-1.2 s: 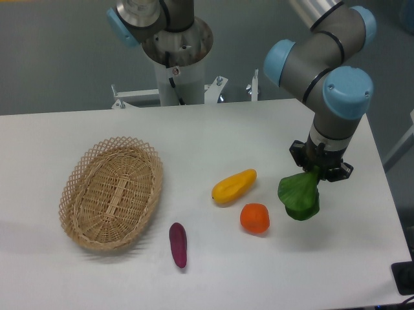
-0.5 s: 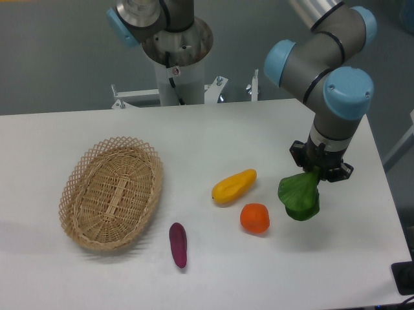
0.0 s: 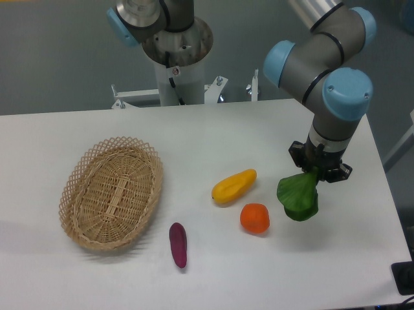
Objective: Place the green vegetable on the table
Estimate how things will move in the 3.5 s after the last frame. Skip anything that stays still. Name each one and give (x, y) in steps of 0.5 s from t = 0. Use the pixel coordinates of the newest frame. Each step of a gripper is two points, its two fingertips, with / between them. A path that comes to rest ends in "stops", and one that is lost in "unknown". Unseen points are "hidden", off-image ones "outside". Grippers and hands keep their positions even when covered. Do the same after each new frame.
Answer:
green bok choy: (299, 194) (269, 208) (237, 227) (222, 241) (221, 248) stops
gripper: (316, 180)/(308, 176) (287, 193)/(280, 189) (250, 213)/(242, 209) (239, 230)/(214, 219) (248, 233)/(212, 221) (267, 226)/(230, 213) (305, 211)/(268, 196) (334, 190)/(300, 171)

